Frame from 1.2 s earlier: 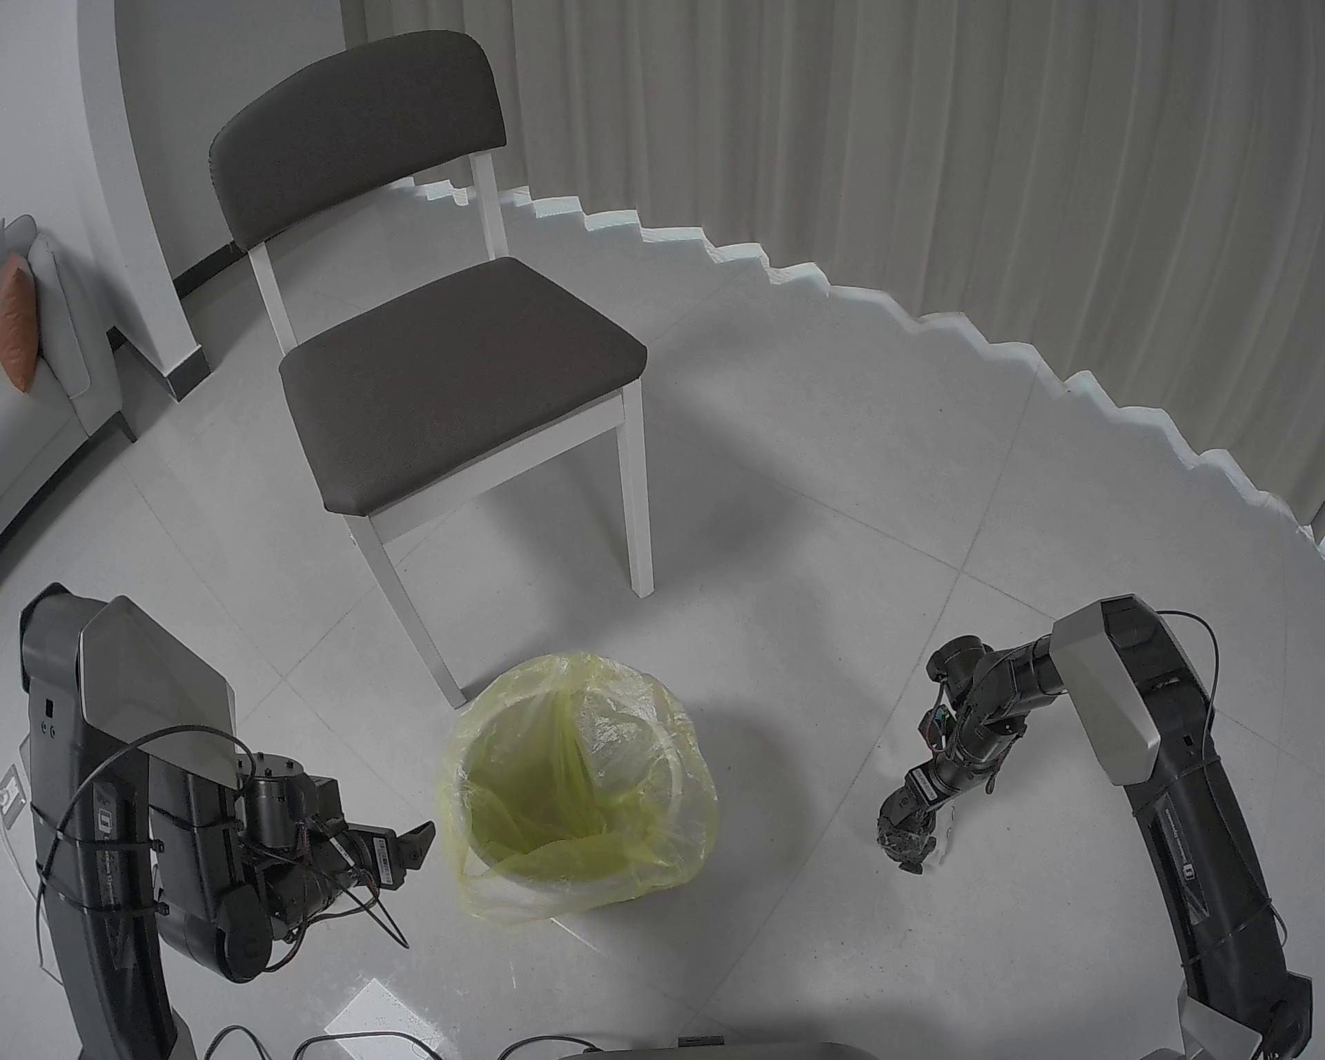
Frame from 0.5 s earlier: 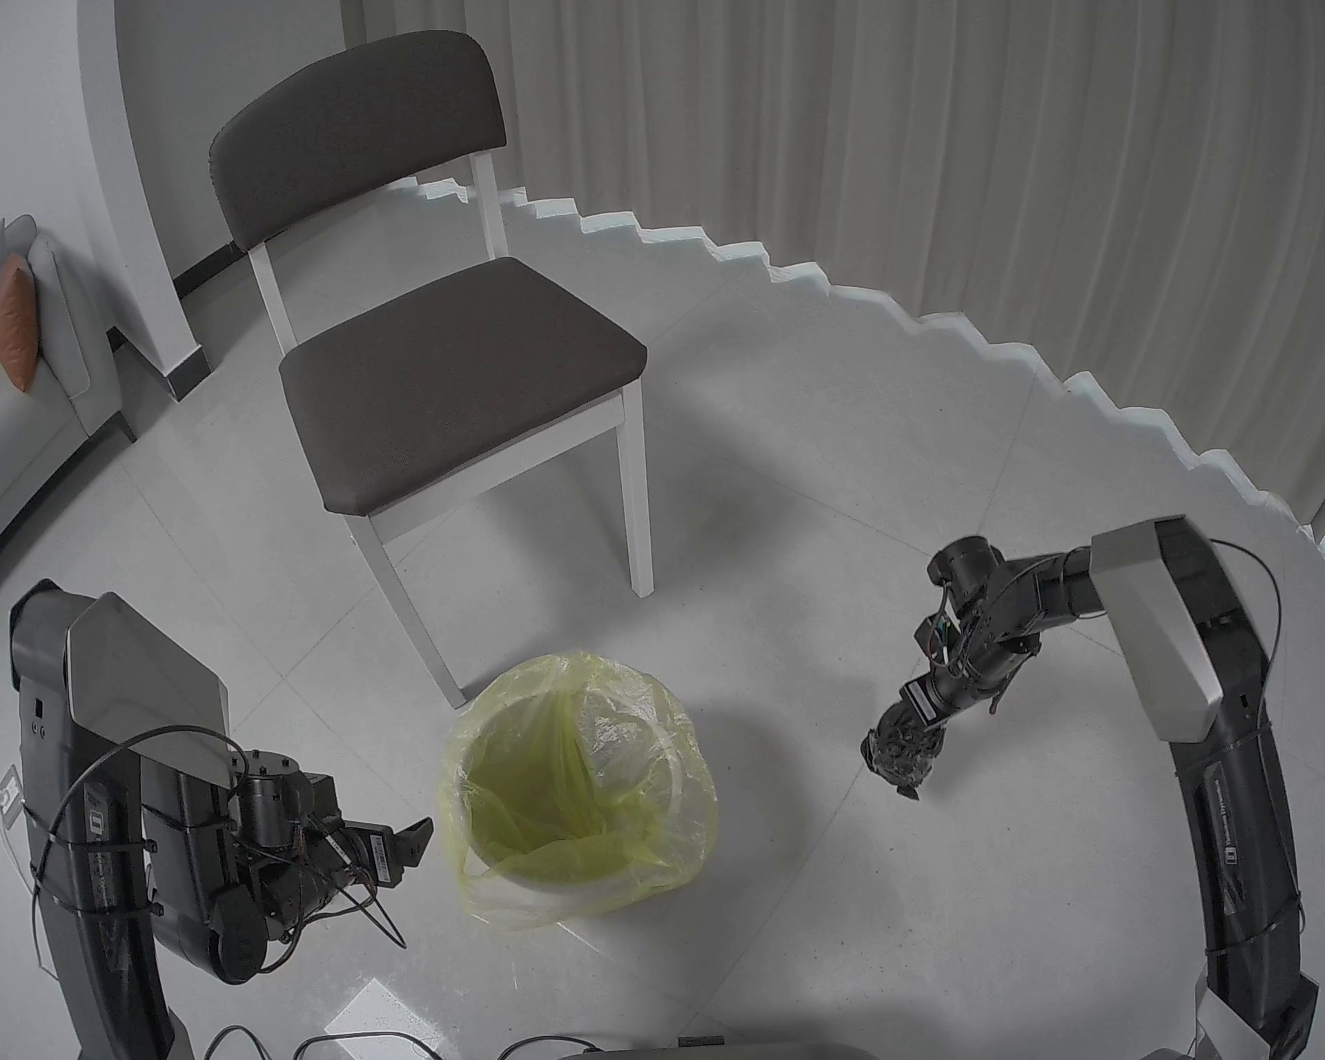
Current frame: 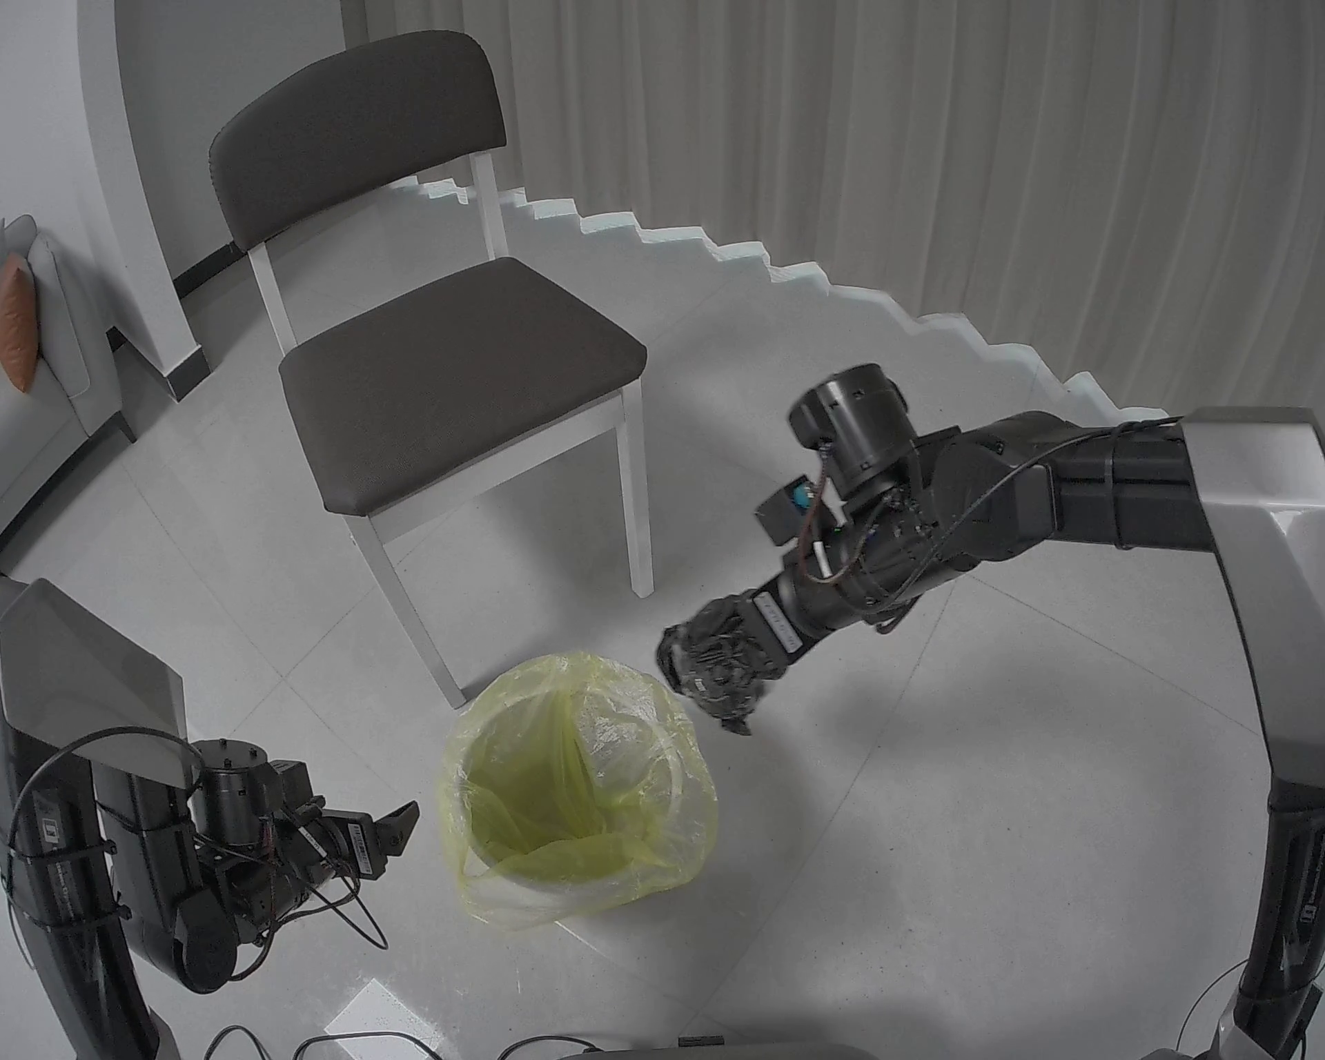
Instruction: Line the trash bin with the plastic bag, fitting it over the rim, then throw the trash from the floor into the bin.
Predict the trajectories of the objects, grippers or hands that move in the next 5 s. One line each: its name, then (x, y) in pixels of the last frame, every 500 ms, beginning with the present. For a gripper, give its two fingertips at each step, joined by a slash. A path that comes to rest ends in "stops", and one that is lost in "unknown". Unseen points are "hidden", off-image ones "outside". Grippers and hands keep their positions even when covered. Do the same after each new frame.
crumpled black wrapper with white label: (716, 662) (615, 694) (561, 776) (565, 851) (574, 821) (583, 790) (592, 760) (584, 785) (576, 811) (571, 826) (571, 827)
robot's right gripper: (751, 632)/(756, 628) (631, 661)/(636, 657) (575, 751)/(580, 746) (586, 850)/(590, 846) (572, 749)/(576, 745) (601, 773)/(605, 769) (614, 779)/(619, 776) (571, 810)/(575, 807) (602, 804)/(619, 790) (569, 804)/(646, 750) (650, 745)/(729, 703)

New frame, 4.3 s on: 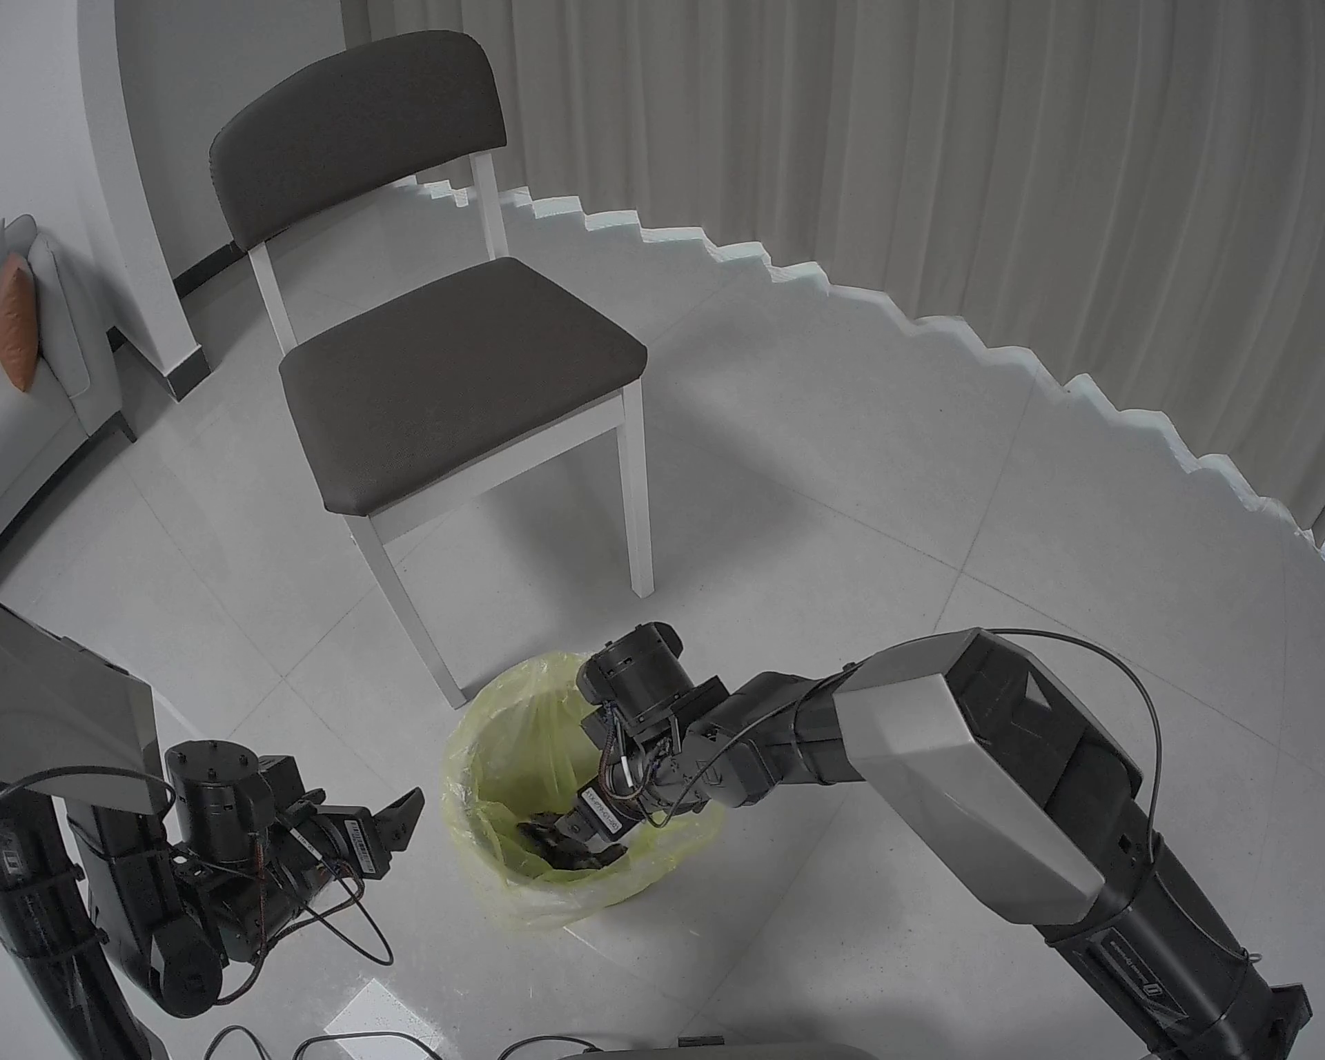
robot's left gripper: (328, 800)/(421, 804) (329, 801)/(423, 804) (330, 802)/(424, 805) (335, 803)/(430, 808) (331, 791)/(425, 794) (273, 716)/(368, 716) (192, 738)/(285, 748) (81, 764)/(156, 793) (44, 850)/(131, 900) (53, 877)/(141, 917) (53, 878)/(142, 919)
robot's right gripper: (569, 822)/(644, 766) (616, 763)/(695, 717) (689, 749)/(765, 712) (717, 836)/(787, 797) (725, 732)/(802, 695) (802, 572)/(896, 530) (1087, 496)/(1172, 466) outside (1285, 862)/outside (1264, 874)/outside (1290, 847)/outside

